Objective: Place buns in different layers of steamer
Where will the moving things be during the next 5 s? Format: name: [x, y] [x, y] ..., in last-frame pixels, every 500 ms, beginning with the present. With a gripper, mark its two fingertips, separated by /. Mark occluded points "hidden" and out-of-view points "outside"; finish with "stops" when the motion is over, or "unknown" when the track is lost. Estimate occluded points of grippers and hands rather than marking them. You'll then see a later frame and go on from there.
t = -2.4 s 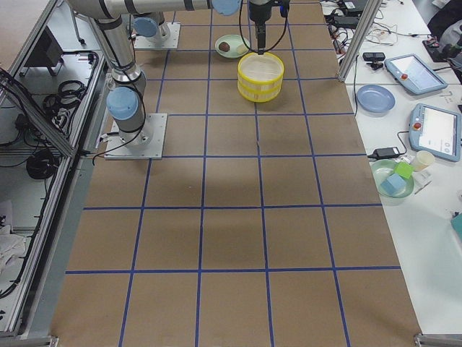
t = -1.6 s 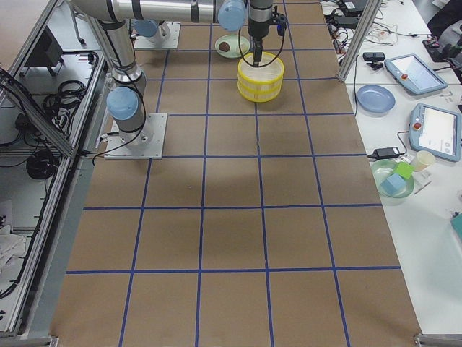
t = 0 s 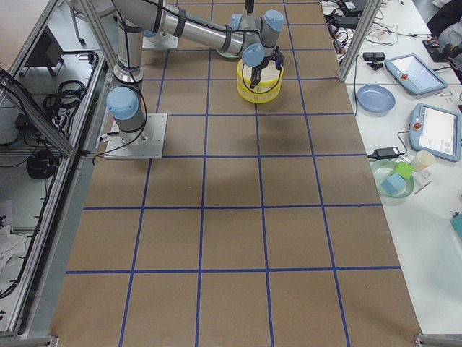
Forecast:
yellow steamer upper layer: [260, 73] [260, 70] [261, 71] [262, 78] [260, 88] [259, 94] [259, 94] [258, 87] [257, 79] [255, 71] [255, 69]
right gripper: [252, 88]/[254, 84] [257, 84]/[258, 80] [261, 83]/[262, 81] [263, 92]/[264, 90] [263, 100]/[264, 98] [263, 105]/[264, 103] [262, 105]/[264, 103] [260, 99]/[262, 97] [258, 92]/[260, 89] [256, 84]/[258, 82] [255, 82]/[257, 80]
left gripper: [249, 15]/[249, 11] [245, 35]/[245, 31] [243, 46]/[243, 42] [247, 40]/[247, 36] [254, 45]/[254, 41] [260, 50]/[260, 46] [261, 66]/[261, 61] [257, 59]/[257, 55] [251, 46]/[251, 42] [246, 33]/[246, 29] [243, 31]/[243, 27]

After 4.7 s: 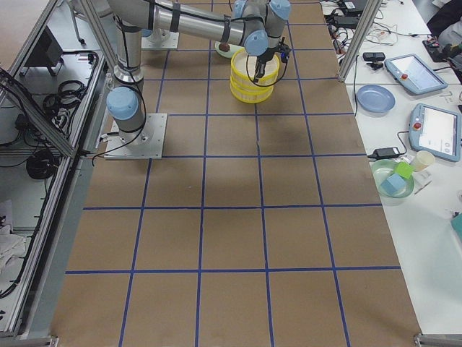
brown bun: [224, 47] [224, 47] [224, 47] [224, 47] [224, 47] [225, 46] [228, 45] hidden hidden hidden [238, 70]
right gripper: [256, 82]/[257, 80] [255, 83]/[257, 81] [255, 84]/[256, 82] [254, 85]/[256, 83] [253, 86]/[255, 83] [254, 86]/[256, 83] [260, 78]/[260, 73] [257, 63]/[257, 58] [254, 48]/[254, 44] [252, 48]/[252, 44] [250, 48]/[250, 43]
left gripper: [244, 29]/[244, 25] [242, 33]/[242, 28] [240, 36]/[240, 32] [236, 40]/[236, 36] [230, 45]/[230, 41] [226, 49]/[226, 44] [228, 47]/[228, 43] outside outside outside [258, 51]/[258, 47]

